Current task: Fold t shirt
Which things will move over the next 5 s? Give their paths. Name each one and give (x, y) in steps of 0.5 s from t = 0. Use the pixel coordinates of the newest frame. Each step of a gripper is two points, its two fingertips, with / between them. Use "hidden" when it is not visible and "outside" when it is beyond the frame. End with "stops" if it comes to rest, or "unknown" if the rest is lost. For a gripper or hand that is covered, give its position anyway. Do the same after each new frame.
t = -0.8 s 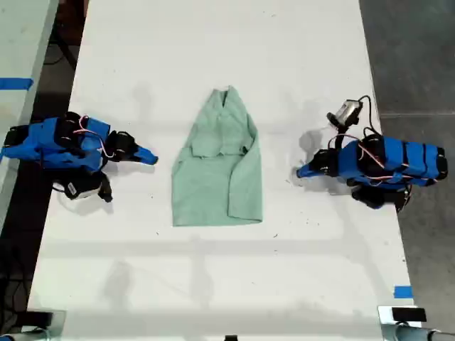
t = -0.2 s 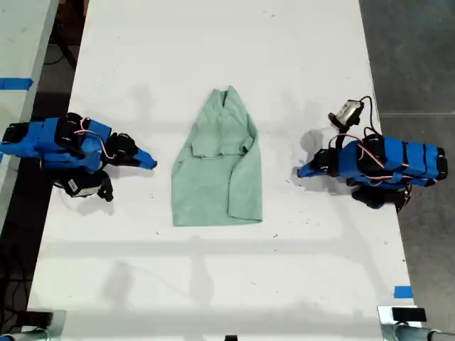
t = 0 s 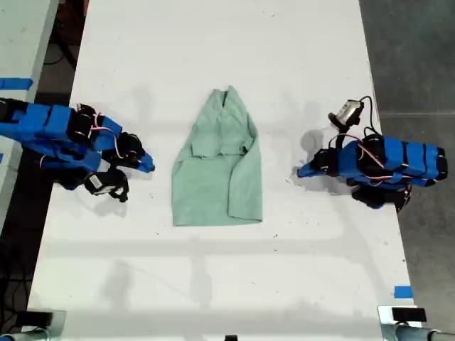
mint green t-shirt: (219, 166) (219, 166) (206, 170) (213, 170) (221, 169) stops
robot's left gripper: (154, 171)/(155, 171) (171, 191)/(187, 190) (170, 187)/(171, 187) (200, 187)/(200, 187) (219, 187)/(219, 187) (217, 181)/(234, 183) (193, 156)/(193, 156) (158, 163)/(158, 163) stops

